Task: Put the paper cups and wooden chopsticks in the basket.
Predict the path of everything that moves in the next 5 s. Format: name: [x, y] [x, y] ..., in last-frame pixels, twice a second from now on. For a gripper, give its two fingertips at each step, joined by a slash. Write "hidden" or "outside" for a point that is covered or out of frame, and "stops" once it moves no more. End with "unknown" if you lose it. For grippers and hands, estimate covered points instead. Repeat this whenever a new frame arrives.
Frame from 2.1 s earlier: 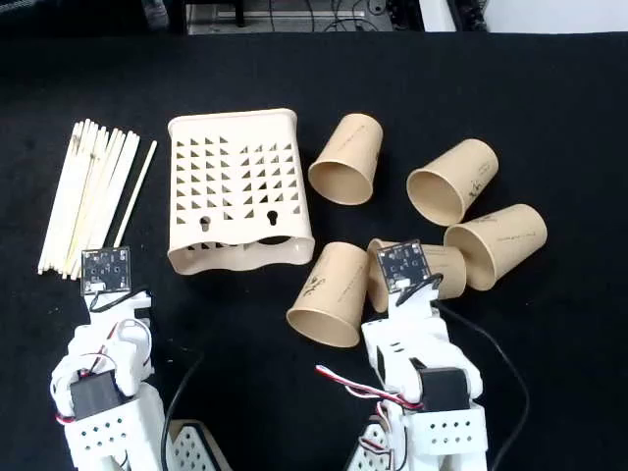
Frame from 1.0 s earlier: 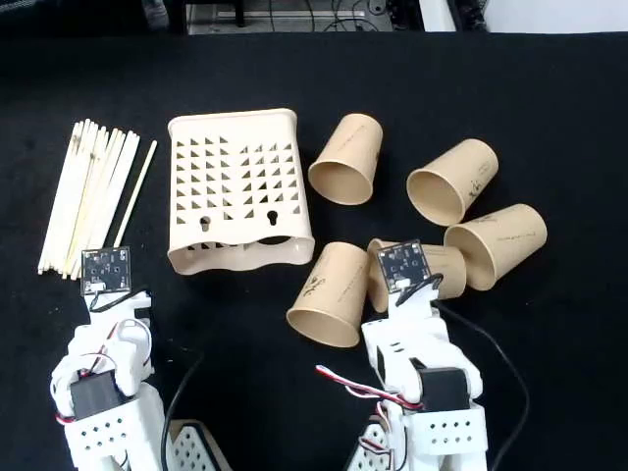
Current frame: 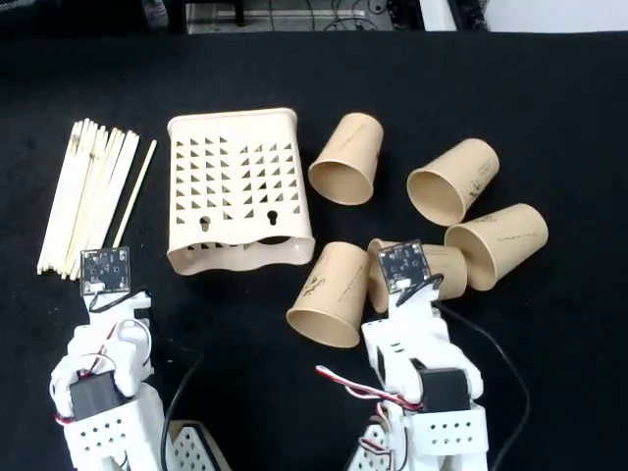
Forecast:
left gripper: [124, 329]/[135, 327] [124, 329]/[135, 327] [124, 329]/[135, 327] [122, 324]/[135, 322] [115, 295]/[140, 290] [131, 265]/[181, 265] [160, 263]/[205, 272] [165, 239]/[194, 236] [160, 202]/[173, 197] [156, 168]/[169, 163] [156, 175]/[188, 165]

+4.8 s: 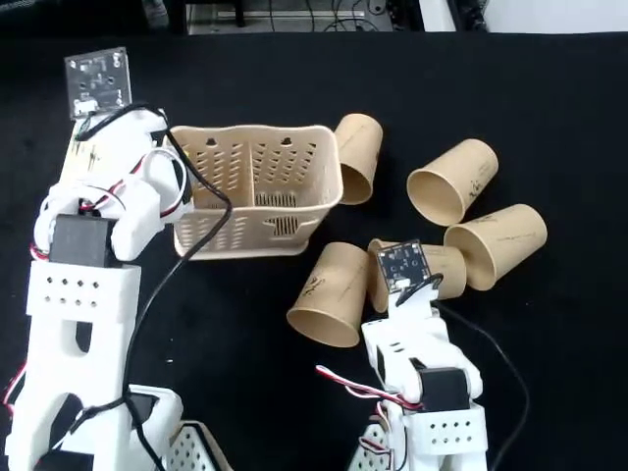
brown paper cup: [330, 295] [330, 295] [330, 295] [330, 295] [330, 293] [331, 311] [348, 304] [346, 222] [275, 122] [281, 132] [290, 162]
left gripper: [166, 177]/[179, 174] [142, 172]/[203, 152] [49, 186]/[110, 159] [57, 258]/[108, 237] [73, 285]/[120, 263] [74, 289]/[122, 267] [73, 282]/[119, 259] [86, 277]/[132, 255] stops
right gripper: [392, 299]/[403, 296] [392, 299]/[403, 296] [384, 302]/[396, 285] [368, 316]/[386, 262] [332, 327]/[332, 280] [343, 313]/[345, 277] [367, 288]/[377, 265] [373, 196]/[387, 183] [309, 113]/[322, 105] [308, 120]/[321, 111] [321, 147]/[334, 138]

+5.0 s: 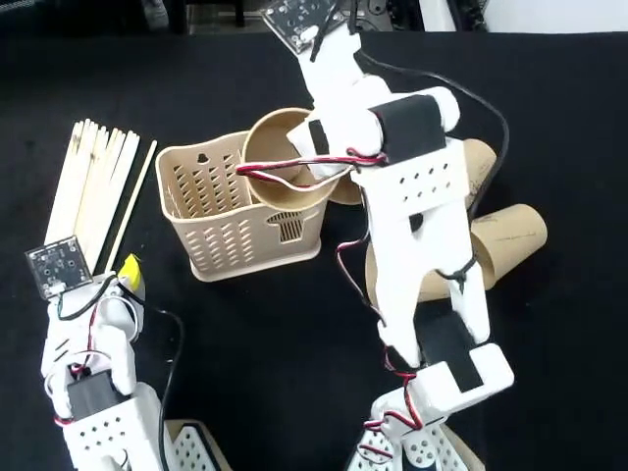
brown paper cup: [290, 162] [284, 169] [283, 169] [283, 169] [283, 169] [283, 169] [281, 169] stops
brown paper cup: [414, 272] [414, 272] [415, 271] [419, 268] [403, 271] [393, 233] [352, 193] [302, 157] [263, 135] [274, 144] [279, 155]
right gripper: [321, 147]/[334, 138] [309, 157]/[339, 132] [363, 219]/[391, 190] [386, 261]/[409, 232] [402, 267]/[415, 252] [418, 226]/[432, 217] [383, 187]/[396, 179] [334, 151]/[347, 143] [294, 129]/[308, 120] [304, 138]/[317, 129] [312, 147]/[331, 132]

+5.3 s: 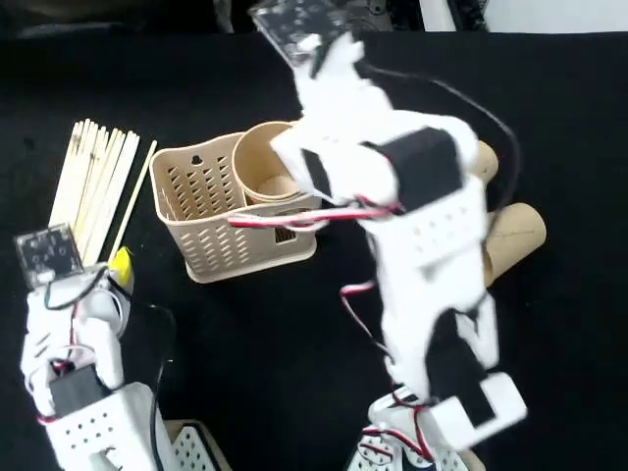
brown paper cup: [494, 243] [494, 243] [492, 252] [490, 261] [459, 230] [429, 199] [393, 166] [338, 138] [300, 138] [287, 143] [275, 153]
wooden chopstick: [102, 204] [102, 204] [100, 203] [98, 201] [77, 166] [56, 131] [55, 97] [124, 76] [147, 83] [174, 120] [226, 173]
wooden chopstick: [129, 215] [129, 215] [119, 209] [110, 204] [98, 268] [86, 332] [76, 384] [73, 391] stops
wooden chopstick: [111, 208] [111, 208] [108, 205] [106, 201] [118, 268] [130, 334] [157, 389] [222, 395] stops
left gripper: [77, 265]/[125, 247] [75, 245]/[129, 242] [84, 231]/[118, 229] [93, 216]/[108, 216] [84, 200]/[96, 199] [74, 184]/[85, 182] [77, 162]/[87, 159] [128, 127]/[140, 124] [153, 133]/[164, 131] [150, 145]/[173, 138] [125, 166]/[171, 148]
right gripper: [316, 152]/[345, 128] [446, 206]/[476, 177] [461, 235]/[484, 212] [476, 265]/[493, 247] [462, 227]/[478, 213] [448, 190]/[463, 178] [423, 151]/[438, 141] [361, 114]/[376, 105] [325, 121]/[340, 112] [317, 132]/[330, 123] [299, 143]/[319, 128]

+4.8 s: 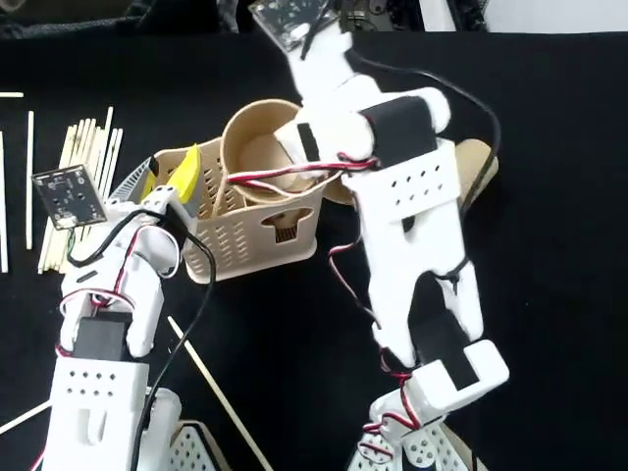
brown paper cup: [452, 183] [452, 183] [452, 183] [452, 183] [455, 184] [424, 198] [427, 195] [410, 174] [375, 154] [359, 145] [307, 130]
wooden chopstick: [78, 198] [78, 198] [78, 198] [78, 198] [71, 191] [65, 186] [33, 183] [27, 131] [98, 80] [137, 81] [163, 162]
wooden chopstick: [82, 199] [82, 199] [82, 199] [82, 199] [75, 194] [73, 191] [63, 234] [107, 276] [187, 261] [294, 267] [316, 275]
wooden chopstick: [69, 196] [69, 196] [69, 196] [69, 196] [63, 193] [61, 188] [32, 187] [30, 144] [107, 93] [148, 99] [153, 116]
left gripper: [153, 157]/[196, 144] [83, 179]/[132, 154] [26, 218]/[85, 210] [41, 211]/[88, 201] [59, 204]/[77, 200] [57, 201]/[71, 198] [27, 186]/[42, 181] [46, 164]/[61, 157] [121, 140]/[141, 129] [157, 151]/[183, 141] [161, 164]/[200, 152]
right gripper: [301, 142]/[315, 133] [296, 143]/[324, 120] [391, 173]/[418, 143] [434, 201]/[459, 172] [440, 192]/[455, 175] [434, 192]/[446, 183] [452, 186]/[465, 177] [444, 163]/[458, 154] [410, 143]/[424, 134] [394, 134]/[408, 125] [341, 111]/[355, 102]

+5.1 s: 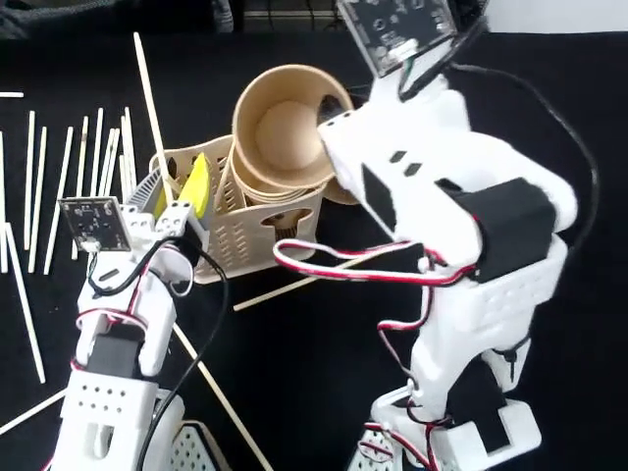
brown paper cup: [294, 127] [274, 137] [274, 154] stops
wooden chopstick: [169, 182] [169, 208] stops
wooden chopstick: [153, 120] [138, 137] [135, 140] [61, 165] hidden [74, 250] [71, 253] [68, 256] [56, 263] [23, 258] [41, 175]
left gripper: [161, 167]/[203, 153] [157, 181]/[206, 173] [151, 184]/[204, 175] [90, 208]/[152, 190] [34, 206]/[93, 189] [67, 245]/[120, 234] [36, 233]/[89, 218] [13, 231]/[58, 216] [17, 247]/[31, 243] [9, 192]/[23, 187] [14, 148]/[30, 142]
right gripper: [328, 106]/[342, 97] [306, 124]/[320, 115] [299, 141]/[318, 126] [331, 147]/[356, 125] [363, 159]/[388, 135] [363, 167]/[386, 142] [362, 168]/[385, 143] [361, 169]/[384, 144] [368, 171]/[391, 146] [393, 186]/[415, 158] [370, 207]/[388, 178]

